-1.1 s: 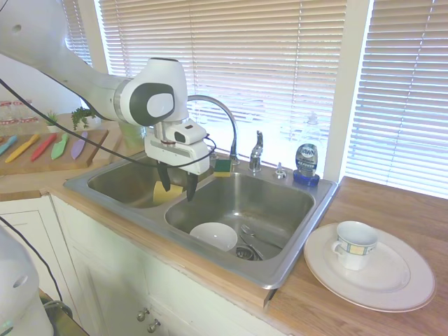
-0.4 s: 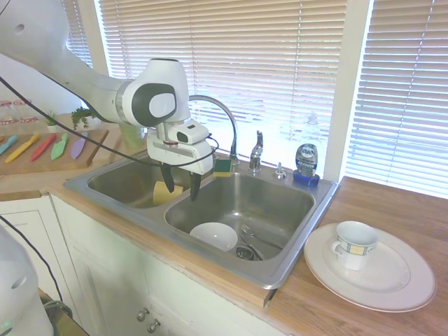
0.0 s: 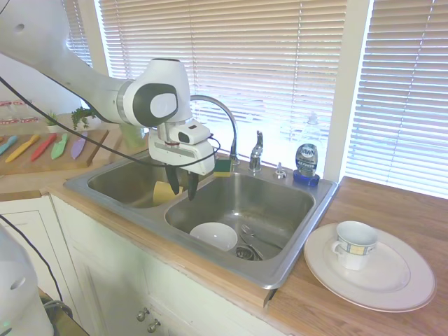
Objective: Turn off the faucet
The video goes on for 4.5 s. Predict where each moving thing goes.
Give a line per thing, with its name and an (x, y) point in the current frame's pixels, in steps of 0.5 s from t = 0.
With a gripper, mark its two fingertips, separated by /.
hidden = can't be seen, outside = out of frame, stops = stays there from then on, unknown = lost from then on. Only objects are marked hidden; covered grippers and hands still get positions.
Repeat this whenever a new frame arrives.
gripper: (194, 197)/(177, 191) (185, 201)/(179, 198) (208, 168)/(208, 168) (243, 136)/(243, 136) (256, 121)/(256, 121) (262, 127)/(262, 127) (261, 132)/(261, 132) (260, 137)/(260, 137) (253, 148)/(253, 148) (246, 155)/(246, 155)

